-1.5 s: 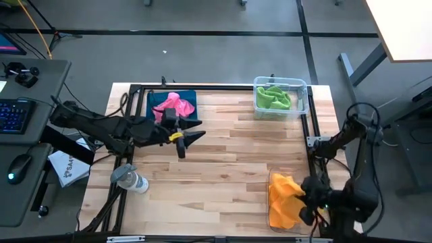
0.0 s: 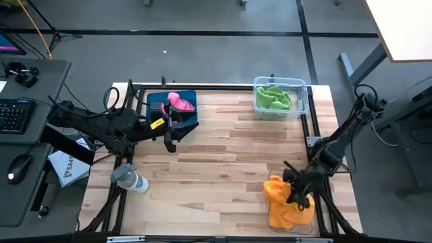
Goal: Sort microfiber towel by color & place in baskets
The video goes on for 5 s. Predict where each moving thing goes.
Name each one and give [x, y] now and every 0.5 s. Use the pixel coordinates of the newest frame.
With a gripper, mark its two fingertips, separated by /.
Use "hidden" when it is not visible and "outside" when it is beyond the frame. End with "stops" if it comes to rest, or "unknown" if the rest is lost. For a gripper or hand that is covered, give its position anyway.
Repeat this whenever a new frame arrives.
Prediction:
robot's left gripper: [197, 113]/[199, 123] [197, 111]/[199, 121] [196, 111]/[199, 121] [196, 110]/[199, 120] [196, 109]/[199, 119] [196, 109]/[199, 120] [186, 106]/[188, 115] [186, 108]/[188, 118] stops
robot's right gripper: [287, 202]/[287, 202] [287, 199]/[287, 199] [281, 192]/[281, 192] [280, 192]/[280, 192] [289, 198]/[288, 186] [270, 201]/[270, 189] [253, 185]/[254, 176] [251, 179]/[252, 173] [262, 175]/[262, 175] [267, 184]/[267, 184] [281, 184]/[281, 184]

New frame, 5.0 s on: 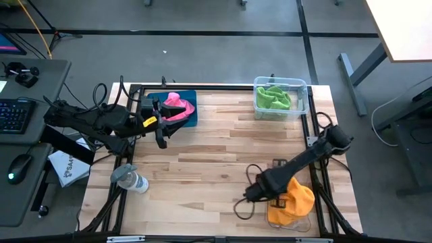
robot's left gripper: [186, 110]/[188, 119] [186, 110]/[189, 120] [186, 108]/[188, 118] [186, 107]/[189, 117] [186, 108]/[189, 117] [186, 106]/[189, 115] [186, 106]/[189, 115] [186, 105]/[189, 115] [172, 103]/[175, 112] [164, 117]/[164, 117] [161, 119]/[161, 119]
robot's right gripper: [281, 184]/[281, 184] [293, 191]/[293, 191] [291, 188]/[291, 188] [302, 198]/[302, 198] [315, 202]/[315, 202] [293, 197]/[293, 197] [281, 193]/[281, 193] [283, 185]/[283, 185] [256, 154]/[256, 154] [244, 139]/[244, 139] [254, 141]/[254, 141]

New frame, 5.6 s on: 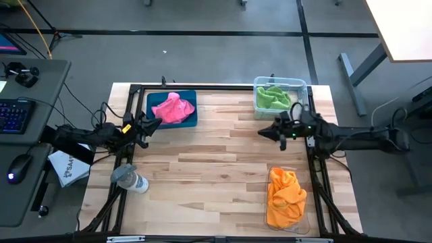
robot's right gripper: [257, 133]/[257, 133] [270, 142]/[270, 142] [268, 137]/[268, 137] [270, 139]/[270, 139] stops

